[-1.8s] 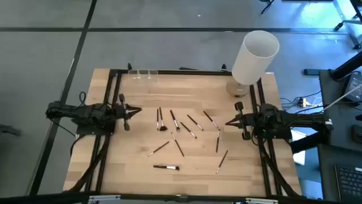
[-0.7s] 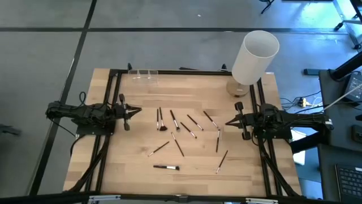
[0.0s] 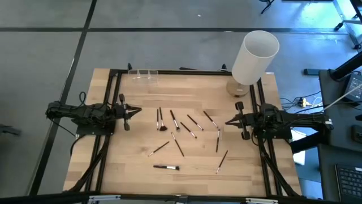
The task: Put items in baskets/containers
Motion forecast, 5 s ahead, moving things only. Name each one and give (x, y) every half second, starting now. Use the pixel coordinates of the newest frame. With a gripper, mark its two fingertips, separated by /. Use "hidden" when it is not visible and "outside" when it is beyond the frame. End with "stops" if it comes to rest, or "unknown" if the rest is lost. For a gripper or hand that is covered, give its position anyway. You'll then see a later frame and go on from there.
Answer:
round-tipped makeup brush: (175, 121) (175, 121) (175, 121) (175, 121) (175, 121) (175, 121) (175, 121) (175, 120) (176, 113) (171, 85) (161, 64)
robot's left gripper: (142, 109)/(142, 109) (142, 109)/(142, 109) (141, 106)/(142, 107) (139, 101)/(139, 101) (156, 101)/(157, 104) (176, 112)/(175, 117) (175, 116)/(173, 119) (174, 118)/(173, 120) (175, 114)/(174, 116) (176, 80)/(176, 82) (160, 61)/(161, 62)
robot's right gripper: (225, 124)/(225, 124) (227, 126)/(227, 126) (226, 114)/(226, 114) (220, 112)/(220, 109) (220, 104)/(220, 101) (221, 107)/(222, 104) (223, 109)/(224, 106) stops

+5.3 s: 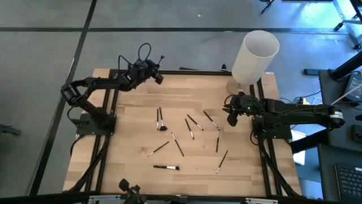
round-tipped makeup brush: (157, 66) hidden hidden hidden hidden (154, 76) stops
thick angled makeup brush: (166, 167) (166, 167) (166, 167) (166, 167) (166, 167) (166, 167) (166, 167) (166, 166) (168, 156) (171, 121) (169, 85)
robot's left gripper: (158, 65)/(159, 67) (154, 67)/(156, 69) (153, 69)/(157, 71) (164, 85)/(166, 89) (171, 135)/(170, 140) (174, 162)/(173, 167) (167, 162)/(167, 169) (166, 163)/(166, 169) (172, 158)/(171, 160) (180, 109)/(181, 110) (168, 70)/(169, 71)
robot's right gripper: (223, 109)/(224, 106) (223, 109)/(224, 106) (222, 109)/(224, 106) (219, 105)/(220, 103) (217, 102)/(218, 99) (217, 98)/(218, 95) (218, 93)/(220, 90) stops

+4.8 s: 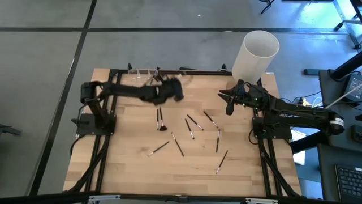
thick angled makeup brush: (171, 88) (166, 80) (160, 72) (155, 65) (156, 67) (155, 75) stops
robot's left gripper: (174, 79)/(175, 81) (165, 64)/(167, 65) (163, 63)/(165, 64) (156, 65)/(158, 66) (156, 68)/(158, 69) (154, 69)/(157, 72) (169, 69)/(172, 73) (191, 104)/(191, 110) (201, 120)/(199, 125) (196, 117)/(195, 122) (196, 120)/(195, 121)
robot's right gripper: (218, 94)/(219, 91) (219, 97)/(220, 94) (219, 100)/(221, 97) stops

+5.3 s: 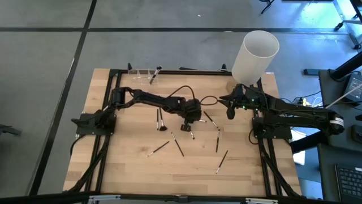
slim black makeup brush: (195, 120) (195, 120) (195, 119) (195, 116) (192, 102) (175, 87) (158, 72) (150, 67) (148, 67) (146, 72) (145, 75)
robot's left gripper: (196, 119)/(196, 120) (198, 117)/(198, 121) (198, 120)/(197, 122) (198, 118)/(198, 118) (197, 100)/(198, 101) (176, 73)/(177, 74) (156, 67)/(157, 68) (150, 64)/(151, 65) (149, 64)/(150, 65) (146, 67)/(147, 68) (145, 66)/(147, 68)
robot's right gripper: (218, 100)/(219, 98) (218, 100)/(219, 98) (218, 100)/(219, 98) (218, 100)/(219, 97) (218, 100)/(220, 98) (221, 104)/(222, 101) (221, 105)/(222, 103) stops

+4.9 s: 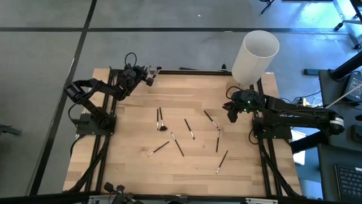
robot's left gripper: (145, 67)/(147, 68) (154, 68)/(158, 71) (182, 102)/(182, 107) (189, 123)/(189, 128) (218, 123)/(220, 128) (225, 131)/(225, 136) (216, 133)/(216, 138) (184, 139)/(183, 144) (162, 143)/(162, 149) (155, 129)/(157, 134) (147, 106)/(151, 110)
robot's right gripper: (223, 107)/(224, 105) (222, 106)/(223, 104) (219, 103)/(220, 101) (217, 100)/(218, 97) (229, 98)/(230, 95) (231, 94)/(233, 91) (231, 94)/(233, 91) (231, 93)/(232, 90) (222, 96)/(222, 93) (193, 116)/(192, 113) (171, 140)/(170, 137)

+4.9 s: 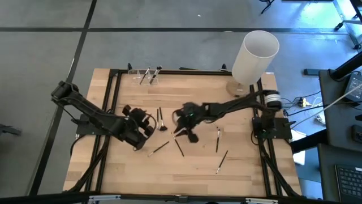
thin fine-tipped makeup brush: (158, 149) (159, 148) (160, 146) (163, 143) (169, 133) (176, 133) (177, 133) (177, 133) (178, 131) (179, 127) (182, 117)
robot's left gripper: (147, 111)/(151, 114) (145, 99)/(149, 102) (142, 95)/(147, 98) (142, 95)/(147, 98) (142, 95)/(147, 98) (143, 96)/(147, 99) (147, 91)/(151, 94) (148, 88)/(153, 92) (149, 88)/(153, 92) (149, 89)/(153, 92) (147, 92)/(151, 95)
robot's right gripper: (175, 136)/(174, 133) (162, 151)/(160, 148) (162, 148)/(160, 145) (166, 142)/(166, 141) (173, 130)/(173, 130) (188, 114)/(188, 114) (185, 124)/(184, 122) (179, 131)/(177, 129) (180, 131)/(179, 130) (180, 130)/(179, 129) (181, 114)/(181, 114)

